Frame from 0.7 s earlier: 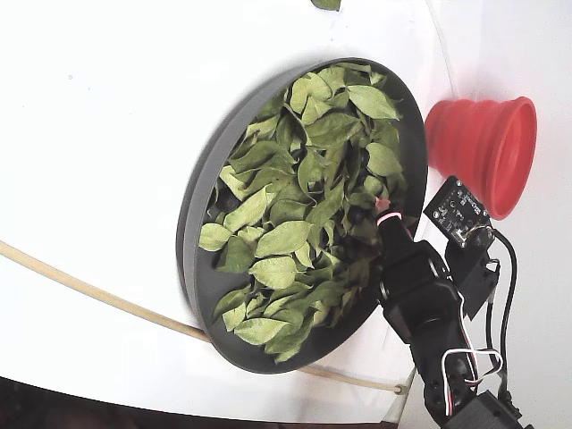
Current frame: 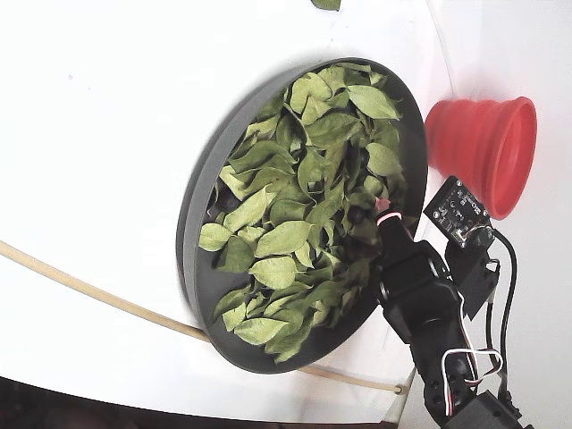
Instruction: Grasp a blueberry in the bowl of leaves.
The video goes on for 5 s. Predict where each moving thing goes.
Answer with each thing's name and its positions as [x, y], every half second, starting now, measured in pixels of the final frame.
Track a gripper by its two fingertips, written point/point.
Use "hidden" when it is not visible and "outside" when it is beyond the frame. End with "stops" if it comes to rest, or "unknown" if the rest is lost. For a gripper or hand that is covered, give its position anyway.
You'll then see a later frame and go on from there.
gripper: [401, 228]/[394, 215] [401, 227]/[394, 214] [422, 228]/[415, 214] [404, 237]/[396, 224] [383, 240]/[376, 227] [382, 238]/[375, 224] [378, 231]/[372, 218] [366, 230]/[360, 215] [365, 226]/[360, 212] [362, 226]/[359, 214] [353, 226]/[351, 219]

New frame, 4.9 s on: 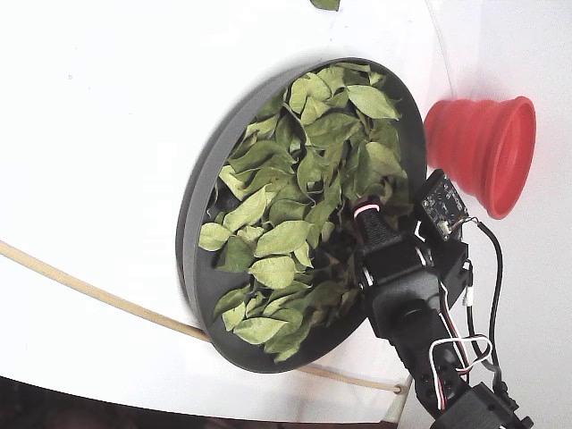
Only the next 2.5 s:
gripper: [355, 225]/[353, 217] [351, 226]/[350, 222] [353, 224]/[353, 222] [359, 224]/[359, 222] [363, 226]/[362, 225] [400, 217]/[399, 215]

